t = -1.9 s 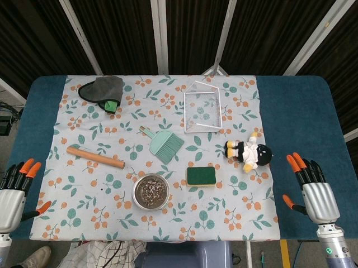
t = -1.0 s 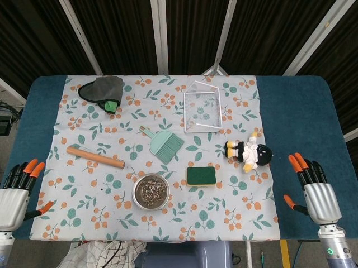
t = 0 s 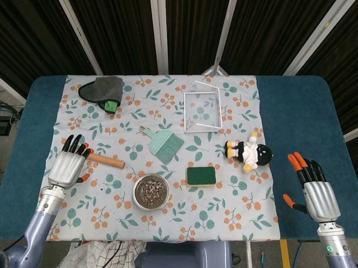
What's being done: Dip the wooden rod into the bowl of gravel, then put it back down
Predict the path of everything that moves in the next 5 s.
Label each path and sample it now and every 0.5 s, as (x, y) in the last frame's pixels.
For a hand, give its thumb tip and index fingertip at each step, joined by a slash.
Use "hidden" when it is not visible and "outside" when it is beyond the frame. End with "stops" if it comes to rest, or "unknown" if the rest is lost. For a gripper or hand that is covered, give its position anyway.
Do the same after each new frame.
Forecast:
wooden rod: (96, 157) (96, 157) (96, 157) (96, 157) (95, 160) (94, 166) (95, 168) (101, 165) (108, 159) (123, 157) (142, 167)
left robot hand: (89, 174)/(91, 150) (103, 170)/(107, 149) (113, 169)/(117, 147) (114, 169)/(119, 148) (114, 168)/(118, 150) (115, 168)/(117, 153) (116, 167)/(117, 154) (119, 163)/(117, 150) (121, 158)/(117, 145) (130, 158)/(125, 146) (148, 169)/(143, 156)

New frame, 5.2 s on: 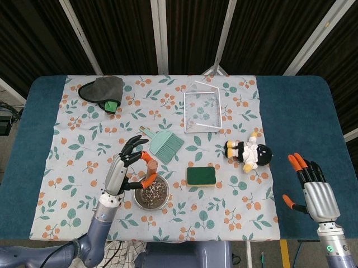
wooden rod: (151, 172) (157, 179) (159, 183) (159, 185) (156, 188) (153, 188) (150, 188) (147, 186) (137, 179) (106, 167) (78, 173)
left robot hand: (156, 174)/(151, 160) (163, 182)/(159, 168) (165, 184)/(162, 171) (165, 187)/(163, 174) (162, 190)/(160, 176) (158, 190)/(155, 176) (154, 190)/(151, 176) (152, 190)/(149, 176) (144, 185)/(142, 172) (118, 174)/(117, 162) (93, 177)/(92, 165)

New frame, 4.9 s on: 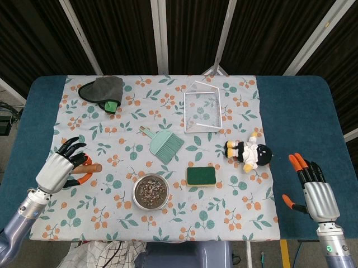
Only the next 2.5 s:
wooden rod: (77, 170) (80, 181) (83, 184) stops
left robot hand: (91, 174)/(90, 162) (97, 186)/(97, 174) (99, 192)/(102, 178) (93, 191)/(98, 168) (69, 190)/(64, 155) (43, 194)/(29, 156)

